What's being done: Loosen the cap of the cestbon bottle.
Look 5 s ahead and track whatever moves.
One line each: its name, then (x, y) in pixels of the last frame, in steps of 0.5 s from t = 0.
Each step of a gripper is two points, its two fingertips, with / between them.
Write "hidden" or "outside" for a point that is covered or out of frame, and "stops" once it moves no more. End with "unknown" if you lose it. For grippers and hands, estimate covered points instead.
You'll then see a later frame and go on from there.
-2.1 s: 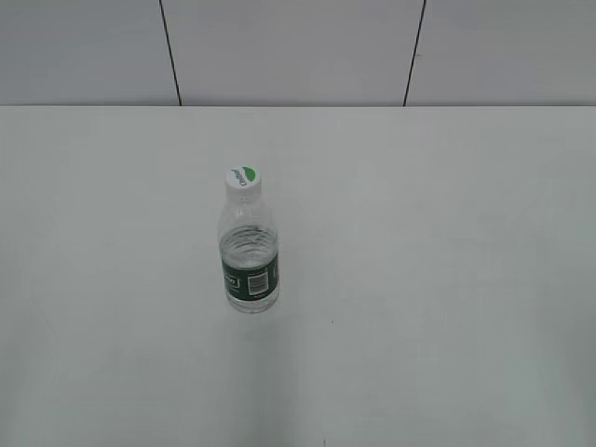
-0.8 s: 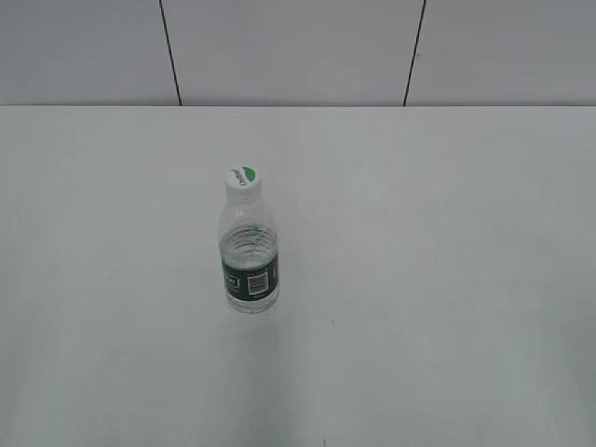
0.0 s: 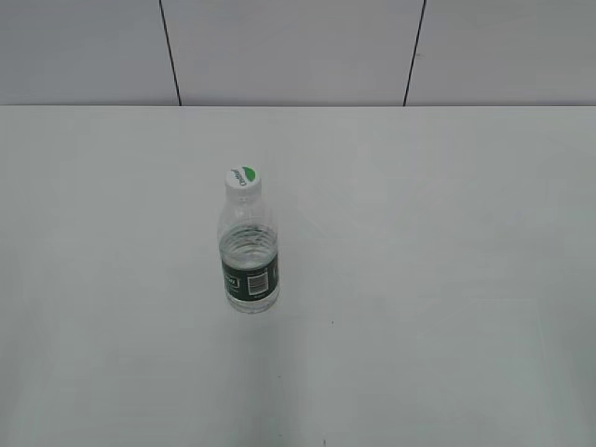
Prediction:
robot's left gripper: outside outside outside outside outside (47, 167)/(87, 178) (123, 241)/(144, 259) (176, 241)/(184, 271) (230, 239)/(237, 280) (257, 217)/(266, 257) (262, 244)/(268, 283)

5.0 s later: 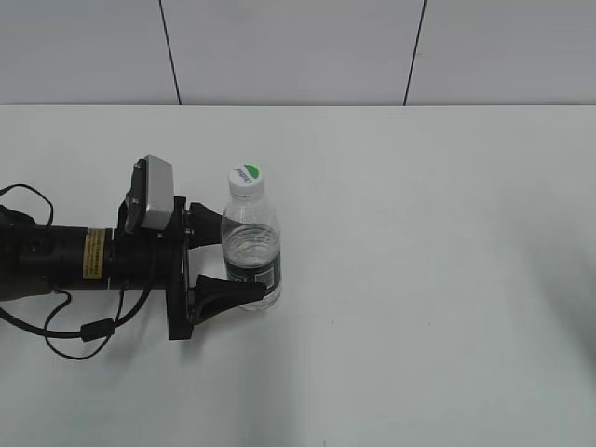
white and green bottle cap: (246, 179) (248, 183) (248, 183) (248, 183) (248, 183) (248, 183) (248, 183) (248, 183) (248, 183) (245, 176) (240, 160)
robot's right gripper: outside outside outside outside (506, 144)/(544, 135) (295, 138)/(335, 129) (223, 177)/(264, 167) (224, 195)/(263, 184) (239, 194)/(262, 179) (259, 194)/(243, 170) (252, 174)/(234, 148)

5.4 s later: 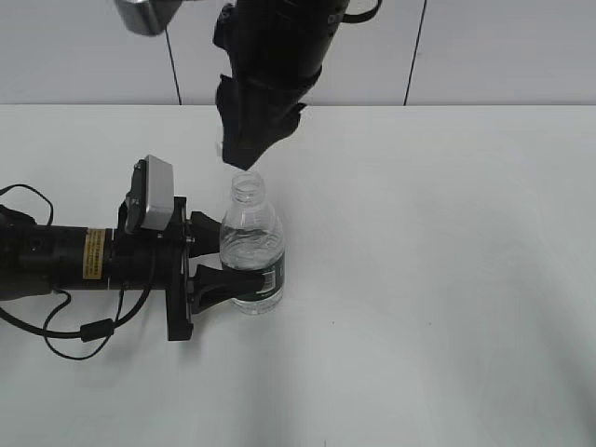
white and green bottle cap: (236, 147) (247, 141) (301, 121) (395, 136) (468, 203) (446, 262) (432, 275) (422, 281) stops
robot's left gripper: (263, 250)/(267, 277) (263, 250)/(267, 277) (263, 250)/(267, 277) (263, 250)/(267, 277) (263, 250)/(267, 277) (263, 250)/(267, 277) (263, 250)/(267, 277) (263, 251)/(267, 288) (228, 256)/(228, 301) (169, 192)/(180, 231) (92, 147)/(122, 162)
robot's right gripper: (239, 160)/(243, 133) (222, 149)/(256, 145) (267, 125)/(298, 122) (426, 120)/(456, 118) (448, 211)/(477, 208) (430, 269)/(456, 266) (419, 277)/(447, 274) (410, 281)/(459, 274) (411, 283)/(460, 276) (401, 248)/(449, 241) (406, 163)/(455, 151)

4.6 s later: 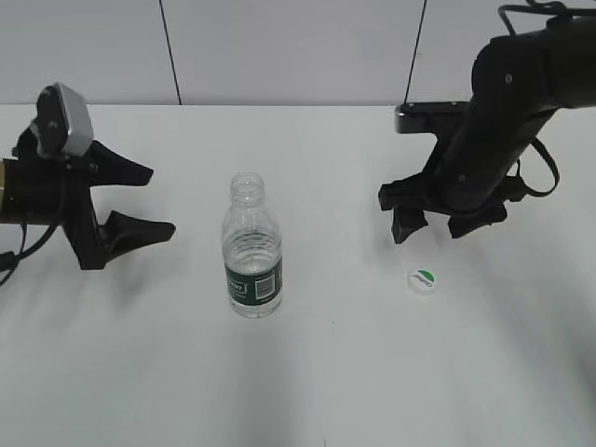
robot's left gripper: (161, 184)/(174, 222) (89, 147)/(120, 159) (71, 172)/(104, 183) outside/(37, 140) (21, 73)/(57, 83) (33, 72)/(67, 82) (34, 73)/(67, 84) (34, 74)/(67, 85) (40, 73)/(73, 85) (21, 43)/(55, 55) outside/(16, 41)
robot's right gripper: (399, 239)/(447, 231) (412, 154)/(462, 141) (447, 113)/(501, 93) (465, 93)/(522, 71) (566, 80)/outside outside outside stops

